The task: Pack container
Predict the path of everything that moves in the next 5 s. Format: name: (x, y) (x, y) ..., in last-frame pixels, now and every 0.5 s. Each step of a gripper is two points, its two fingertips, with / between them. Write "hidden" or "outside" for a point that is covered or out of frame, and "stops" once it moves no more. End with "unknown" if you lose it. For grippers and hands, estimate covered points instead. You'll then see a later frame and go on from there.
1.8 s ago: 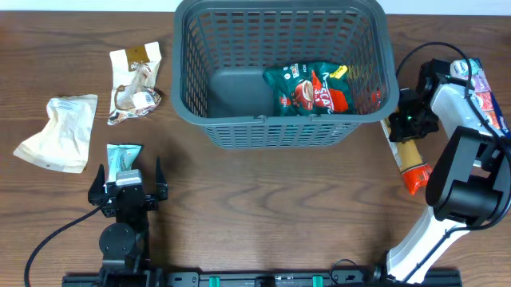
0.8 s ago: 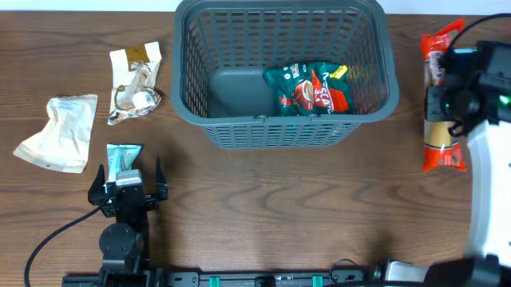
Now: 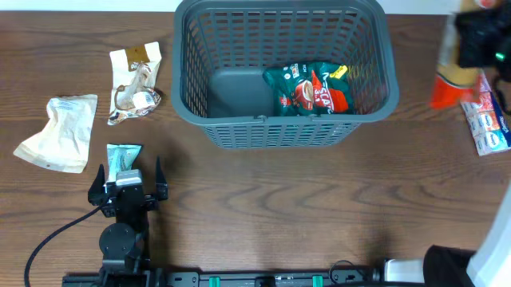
orange spaghetti packet: (466, 29) (381, 37) (329, 51) (314, 50) (307, 55) (300, 74) (295, 93) (282, 108) (270, 119) stops
green Nescafe coffee bag: (309, 91) (309, 91) (309, 91) (309, 91) (309, 91) (310, 93) (312, 98) stops
robot's right gripper: (460, 16)/(463, 16) (353, 8)/(356, 6) (319, 65)/(321, 63) (312, 52)/(313, 50) (307, 63)/(308, 61) (298, 80)/(298, 78) (292, 109)/(292, 107) (282, 121)/(293, 88) (381, 34)/(434, 20) (509, 79)/outside outside

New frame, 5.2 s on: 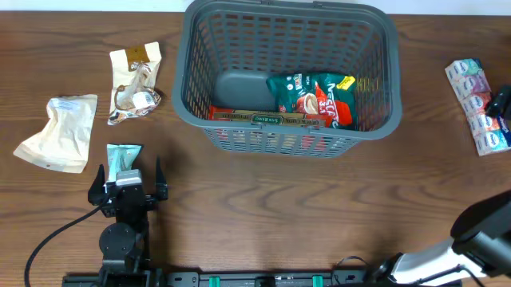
multicolour tissue multipack: (479, 106) (479, 106) (479, 106) (479, 106) (479, 106) (476, 103) (468, 95) stops
robot's right gripper: (489, 108)/outside (460, 123)/(498, 135) (502, 94)/outside (489, 104)/outside (471, 116)/(503, 125) (463, 114)/(492, 122) (437, 107)/(467, 114) (455, 91)/(490, 100) (482, 92)/outside (450, 110)/(482, 125) (445, 112)/(475, 128)

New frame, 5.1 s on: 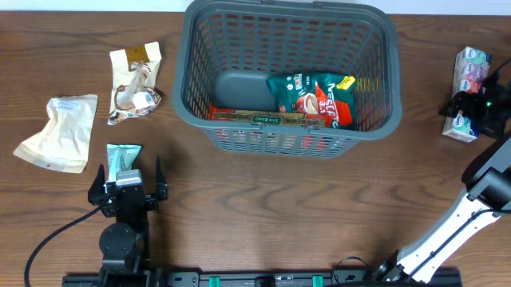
multicolour tissue multipack: (467, 94) (468, 93) (469, 84) (483, 42) (417, 47) (351, 52) (281, 79) (280, 72) (283, 63) (282, 69) (280, 78)
robot's right gripper: (443, 114)/(473, 130) (452, 126)/(456, 127) (449, 122)/(453, 124) (483, 49)/(490, 50) (428, 55)/(436, 53) (356, 98)/(362, 93) (319, 130)/(323, 124) (326, 113)/(330, 107) (324, 104)/(327, 98) (317, 107)/(320, 102) (315, 120)/(318, 115)

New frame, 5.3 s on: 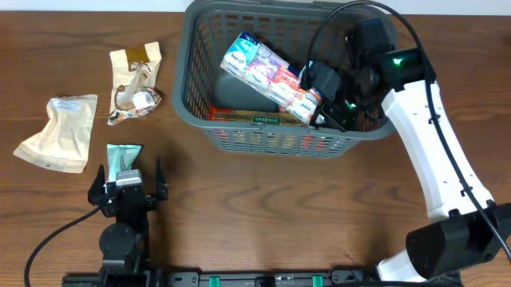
multicolour tissue multipack: (279, 83) (298, 76) (288, 82) (271, 91) (260, 97) stops
robot's left gripper: (104, 166)/(150, 160) (104, 166)/(150, 160) (104, 166)/(150, 160) (104, 166)/(150, 160) (104, 166)/(150, 160) (104, 166)/(150, 160) (104, 166)/(150, 160) (104, 166)/(150, 160) (104, 166)/(150, 160) (103, 165)/(149, 159) (84, 112)/(138, 108)
robot's right gripper: (314, 119)/(317, 114) (329, 112)/(333, 108) (319, 121)/(339, 99) (315, 108)/(339, 82) (376, 36)/(434, 21) (457, 45)/outside (453, 56)/outside stops

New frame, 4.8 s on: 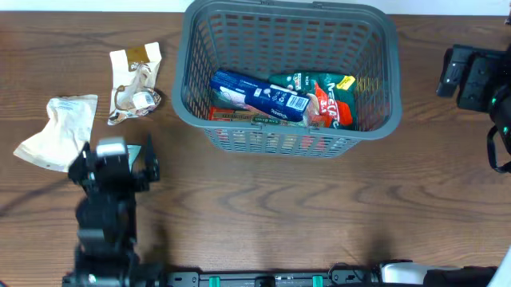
robot's left gripper: (89, 140)/(141, 135) (88, 70)/(143, 70) (83, 74)/(137, 69) (55, 95)/(97, 70) (69, 100)/(107, 75) (94, 108)/(131, 90) (110, 93)/(148, 85) (117, 98)/(155, 92) (128, 98)/(163, 95) (128, 93)/(163, 91) (132, 101)/(153, 101)

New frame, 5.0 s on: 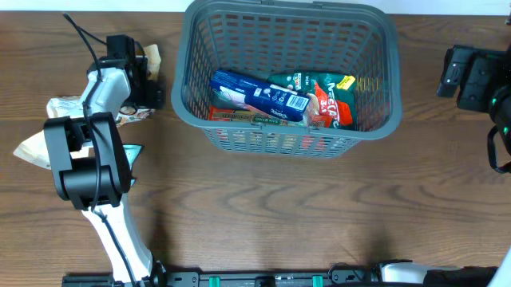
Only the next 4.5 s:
beige and brown printed pouch: (136, 84) (137, 85) (123, 51) (98, 22) hidden (231, 18) (283, 35) (290, 48) (275, 69) (244, 100)
robot's left gripper: (132, 101)/(153, 101) (138, 102)/(143, 102) (118, 70)/(125, 70) (98, 36)/(107, 35) (113, 2)/(122, 2) (227, 29)/(234, 34) (254, 59)/(260, 65) (262, 70)/(267, 75) (251, 61)/(281, 90) (245, 44)/(280, 75)

